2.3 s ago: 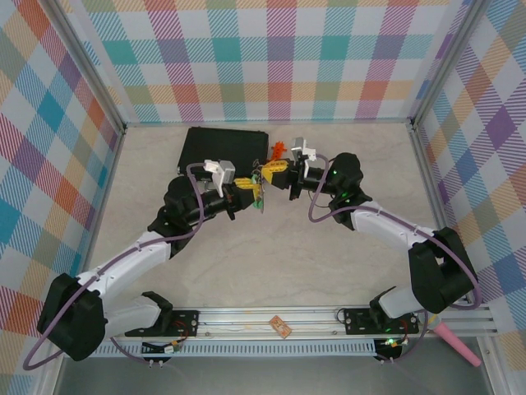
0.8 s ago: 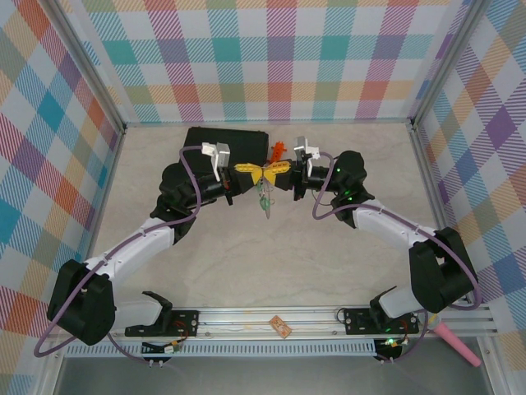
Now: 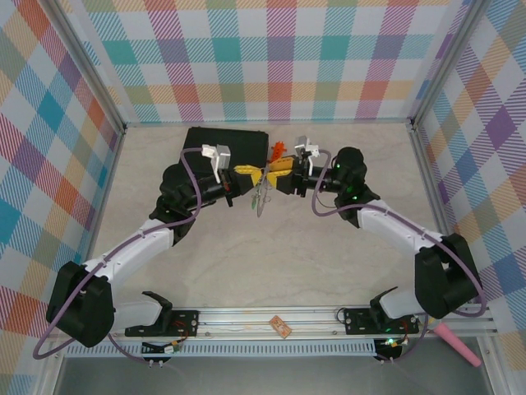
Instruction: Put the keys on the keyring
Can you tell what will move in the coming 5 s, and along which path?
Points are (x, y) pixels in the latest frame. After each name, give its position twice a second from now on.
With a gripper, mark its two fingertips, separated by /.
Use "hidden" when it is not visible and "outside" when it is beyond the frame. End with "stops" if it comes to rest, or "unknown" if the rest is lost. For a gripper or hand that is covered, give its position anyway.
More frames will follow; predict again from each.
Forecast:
metal ring plate with keyrings: (262, 193) (264, 199) (265, 204) (266, 206) (267, 207) (267, 205) (264, 196) (268, 182) (266, 190) stops
key with green tag: (254, 202) (259, 208) (264, 214) (265, 216) (266, 216) (265, 210) (260, 179) (260, 176) (263, 182) (267, 200) (262, 201)
robot's left gripper: (260, 171)/(260, 172) (260, 178)/(260, 178) (261, 185)/(261, 185) (262, 187)/(262, 187) (262, 189)/(262, 189) (256, 180)/(260, 187) (248, 174)/(253, 182) (246, 172)/(251, 179) (250, 175)/(255, 182) (256, 171)/(261, 179) (264, 177)/(264, 177)
robot's right gripper: (268, 176)/(270, 168) (270, 175)/(273, 168) (266, 188)/(268, 182) (266, 191)/(267, 187) (265, 190)/(265, 190) (265, 190)/(265, 190) (269, 178)/(269, 177) (273, 162)/(273, 161) (268, 169)/(268, 169) stops

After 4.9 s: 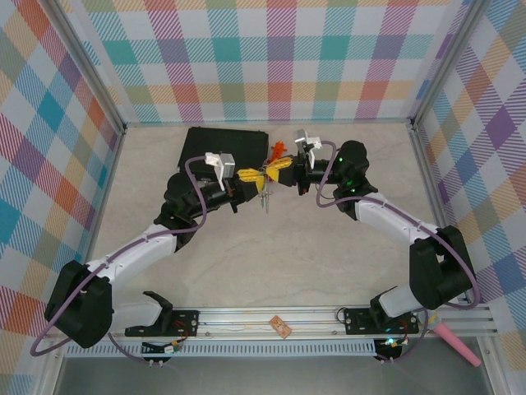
metal ring plate with keyrings: (265, 190) (268, 191) (271, 188) (270, 186) (270, 194) (270, 196) (271, 195) (272, 195) (272, 196) (271, 201) (269, 208)
key with green tag: (262, 202) (264, 201) (279, 200) (276, 198) (275, 206) (276, 205) (276, 204) (277, 204) (278, 206) (272, 212) (273, 218)
key with pale green tag: (261, 175) (263, 179) (265, 183) (265, 184) (265, 186) (266, 187) (267, 187) (268, 187) (268, 188) (267, 192) (265, 199)
robot's left gripper: (263, 175)/(264, 178) (264, 178)/(264, 178) (266, 182)/(267, 183) (260, 178)/(263, 183) (256, 167)/(259, 172) (261, 165)/(263, 169) (263, 168)/(265, 171) (265, 171)/(266, 174) (267, 175)/(267, 175) (267, 181)/(267, 181) (266, 189)/(266, 189)
robot's right gripper: (267, 170)/(267, 170) (267, 170)/(267, 170) (267, 170)/(267, 170) (268, 169)/(268, 169) (269, 175)/(269, 175) (270, 176)/(270, 176) (270, 176)/(270, 176) (269, 174)/(269, 174) (269, 176)/(269, 176) (272, 180)/(273, 176) (274, 182)/(276, 176)

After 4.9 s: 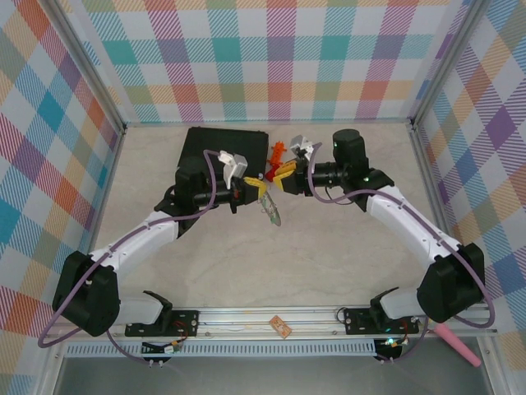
metal ring plate with keyrings: (270, 206) (268, 216) (269, 215) (270, 215) (269, 215) (268, 216) (267, 209) (272, 199) (275, 189) (274, 194) (274, 194)
key with green tag: (274, 216) (272, 226) (273, 225) (274, 225) (270, 225) (266, 225) (265, 221) (271, 210) (275, 203) (272, 206) (277, 206)
robot's left gripper: (266, 187)/(266, 187) (266, 196)/(266, 196) (266, 196)/(266, 196) (267, 195)/(267, 195) (268, 197)/(268, 197) (266, 193)/(268, 197) (256, 178)/(259, 185) (260, 180)/(263, 185) (270, 185)/(273, 193) (269, 182)/(272, 187) (272, 187)/(272, 187)
robot's right gripper: (275, 180)/(277, 175) (270, 195)/(272, 190) (269, 200)/(270, 196) (269, 200)/(269, 197) (270, 200)/(270, 200) (269, 200)/(269, 200) (273, 192)/(273, 192) (275, 176)/(275, 176) stops

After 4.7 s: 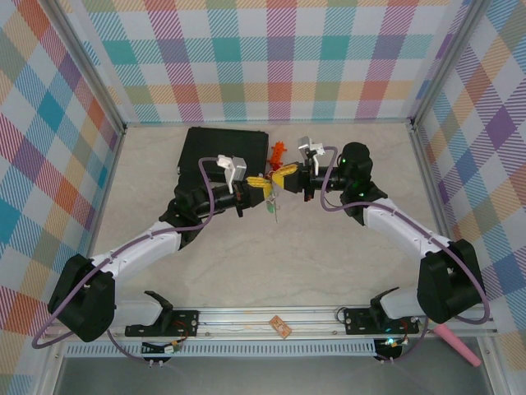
robot's left gripper: (271, 184)/(272, 186) (272, 188)/(272, 188) (274, 191)/(276, 194) (262, 176)/(265, 181) (265, 166)/(268, 170) (270, 170)/(271, 171) (271, 172)/(272, 173) (270, 171)/(272, 174) (267, 171)/(270, 177) (269, 173)/(271, 177) (265, 177)/(268, 181)

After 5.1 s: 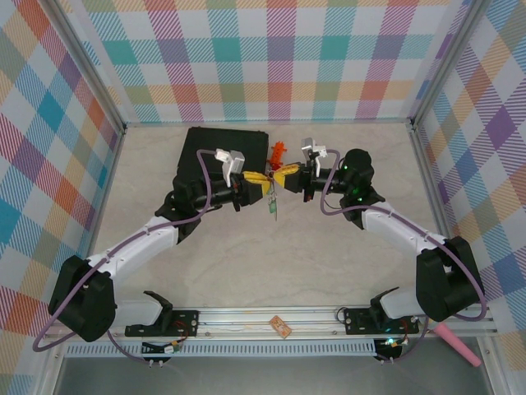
metal ring plate with keyrings: (273, 197) (274, 197) (275, 197) (276, 198) (275, 198) (276, 198) (275, 201) (277, 205) (276, 209) (274, 213) (273, 216)
key with green tag: (272, 207) (275, 207) (277, 207) (279, 208) (280, 209) (279, 210) (279, 212) (275, 212) (274, 216) (273, 221) (273, 225)
key with pale green tag: (270, 189) (271, 189) (272, 189) (272, 188) (271, 189) (270, 190) (269, 192) (270, 190) (270, 196) (269, 201) (269, 207)
robot's left gripper: (265, 179)/(269, 183) (268, 184)/(271, 189) (259, 168)/(262, 173) (267, 170)/(269, 174) (272, 174)/(272, 175) (273, 175)/(274, 179) (274, 177)/(274, 178) (274, 177)/(274, 178) (273, 178)/(273, 178) (273, 187)/(273, 187) (272, 196)/(272, 197)
robot's right gripper: (276, 174)/(276, 174) (276, 174)/(276, 174) (277, 175)/(277, 175) (277, 176)/(277, 176) (276, 177)/(276, 177) (276, 179)/(276, 179) (275, 180)/(275, 180) (276, 177)/(276, 177) (276, 179)/(276, 177) (284, 181)/(285, 177) (280, 189)/(281, 184)

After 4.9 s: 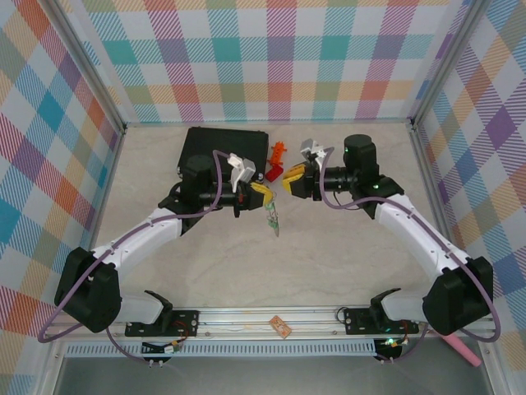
key with green tag: (273, 224) (275, 230) (278, 229) (279, 228) (279, 229) (274, 227) (262, 224) (263, 222) (268, 222) (274, 222) (277, 222)
robot's right gripper: (282, 184)/(283, 179) (273, 199)/(274, 195) (273, 202)/(273, 198) (273, 202)/(273, 200) (273, 206)/(274, 202) (273, 202)/(273, 202) (274, 199)/(274, 199) (274, 197)/(274, 197) (276, 196)/(276, 196) (277, 193)/(277, 193) (277, 191)/(277, 191)

